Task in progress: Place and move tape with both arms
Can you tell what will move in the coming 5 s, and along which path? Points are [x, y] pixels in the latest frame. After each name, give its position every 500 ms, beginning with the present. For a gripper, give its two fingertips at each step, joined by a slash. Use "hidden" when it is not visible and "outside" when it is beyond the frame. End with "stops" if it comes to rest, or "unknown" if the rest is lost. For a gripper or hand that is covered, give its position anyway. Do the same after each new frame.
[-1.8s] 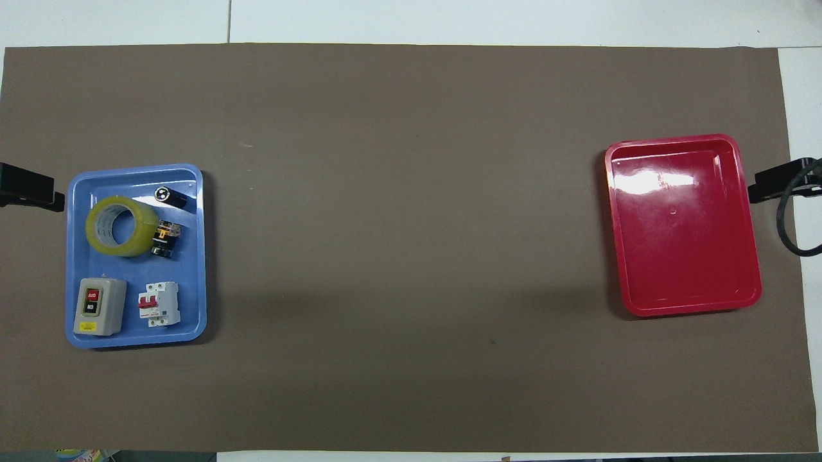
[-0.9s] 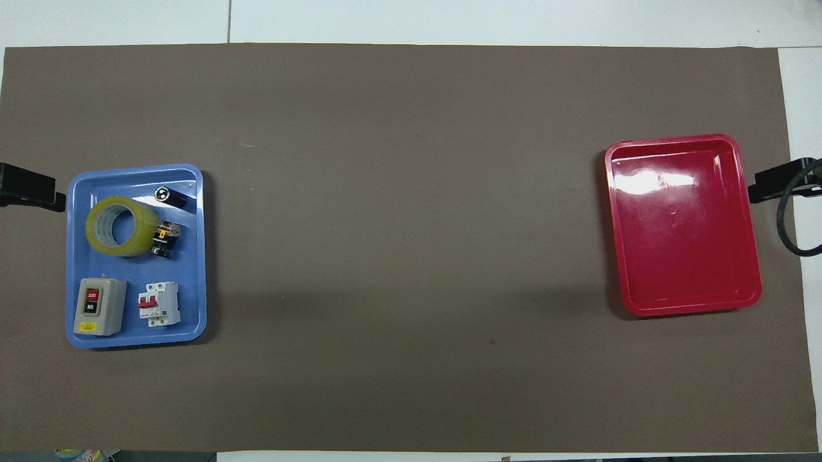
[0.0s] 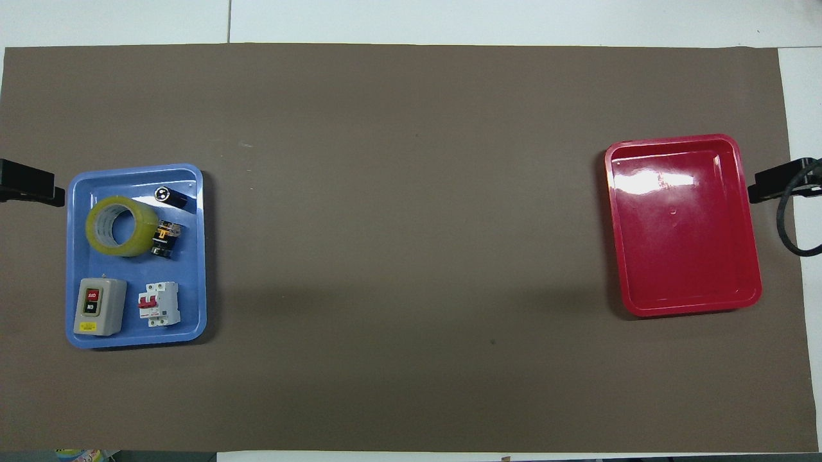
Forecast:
yellow tape roll: [122, 226] [122, 226] [122, 226] [122, 226] [122, 226] [112, 219] [125, 214] [299, 225] [383, 244] [407, 245] [407, 245]
robot's left gripper: [49, 194]/outside [53, 187]/outside [82, 188]/[31, 199] [108, 214]/[61, 225] [110, 228]/[88, 234] [73, 231]/[62, 234] [100, 216]/[88, 219] [280, 229]/[269, 232] [362, 244]/[352, 246] [387, 245]/[376, 248] [358, 225]/[309, 236]
robot's right gripper: outside/[756, 193] outside/[756, 193] outside/[754, 193] outside/[754, 193] outside/[755, 193] outside/[760, 196] outside/[760, 197] outside/[751, 199] outside/[752, 199] [818, 189]/[744, 194] [758, 193]/[694, 189]

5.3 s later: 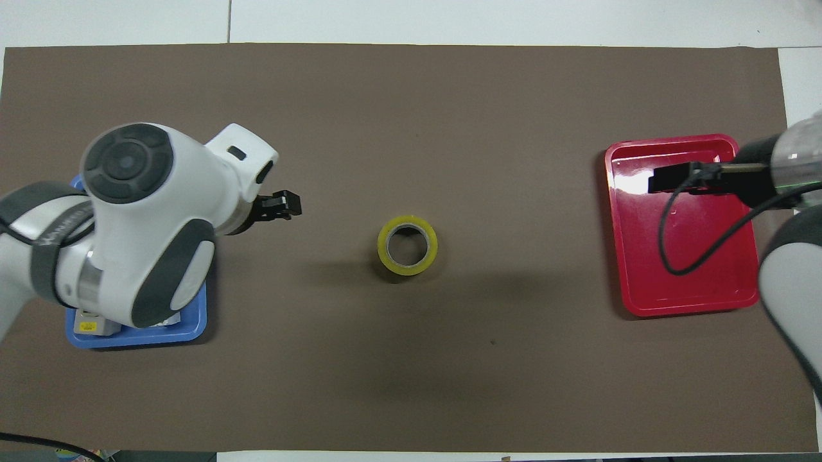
yellow tape roll: [407, 245] [407, 245] [407, 245] [407, 245] [407, 245] [410, 243] [451, 226] [577, 190] [675, 198] [676, 218] [678, 228]
robot's left gripper: [283, 210]/[228, 220] [145, 208]/[82, 217] [26, 207]/outside [35, 218]/outside [68, 218]/outside [60, 215]/outside [55, 210]/outside stops
robot's right gripper: [716, 186]/[654, 184] [549, 190]/[498, 189] [474, 233]/[427, 234] [460, 235]/[413, 237] [460, 240]/[414, 243] [447, 245]/[428, 246] [467, 220]/[456, 220] [625, 182]/[612, 183] [716, 196]/[705, 197] [710, 214]/[699, 216] [707, 222]/[697, 224]

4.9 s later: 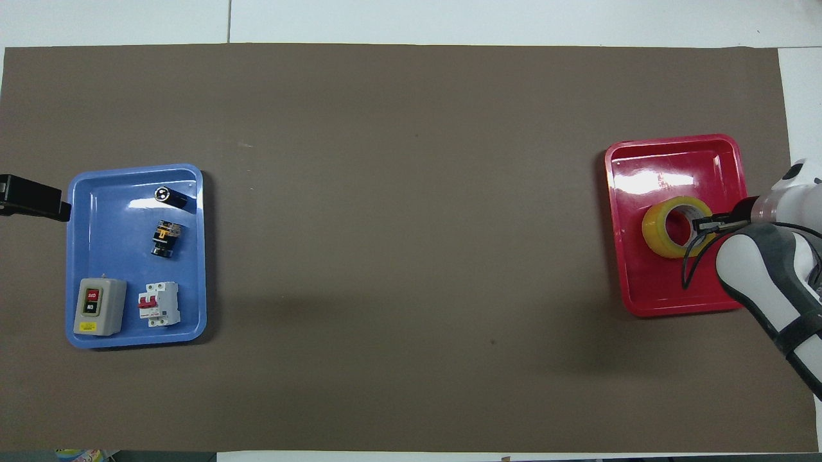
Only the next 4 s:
robot's right gripper: [708, 222]/[698, 223] [715, 225]/[693, 228] [755, 195]/[705, 203] [815, 201]/[758, 206] outside/[803, 223] outside/[782, 207] outside/[776, 199] [796, 189]/[723, 190] [800, 187]/[727, 188]

